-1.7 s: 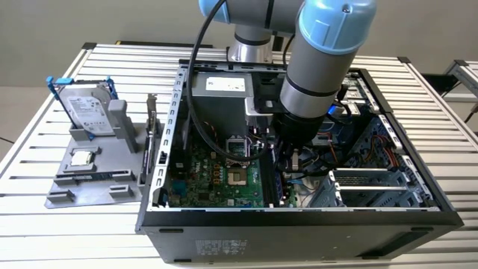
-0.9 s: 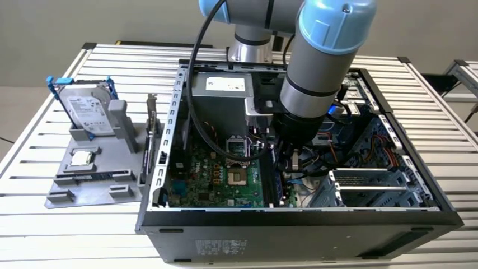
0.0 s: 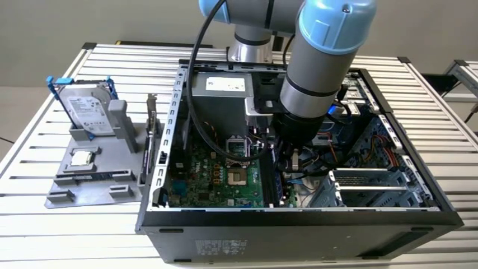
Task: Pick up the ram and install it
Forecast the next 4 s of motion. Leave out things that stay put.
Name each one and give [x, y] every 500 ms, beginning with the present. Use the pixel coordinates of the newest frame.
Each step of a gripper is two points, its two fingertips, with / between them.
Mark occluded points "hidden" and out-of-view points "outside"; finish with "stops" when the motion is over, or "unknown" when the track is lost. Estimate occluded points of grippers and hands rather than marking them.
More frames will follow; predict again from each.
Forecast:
gripper: [279, 169]/[279, 169] [279, 169]/[279, 169] [279, 169]/[279, 169] [279, 168]/[279, 168] [281, 165]/[281, 165] [283, 159]/[283, 159] [285, 152]/[285, 152] [288, 146]/[288, 146] [290, 139]/[290, 139]

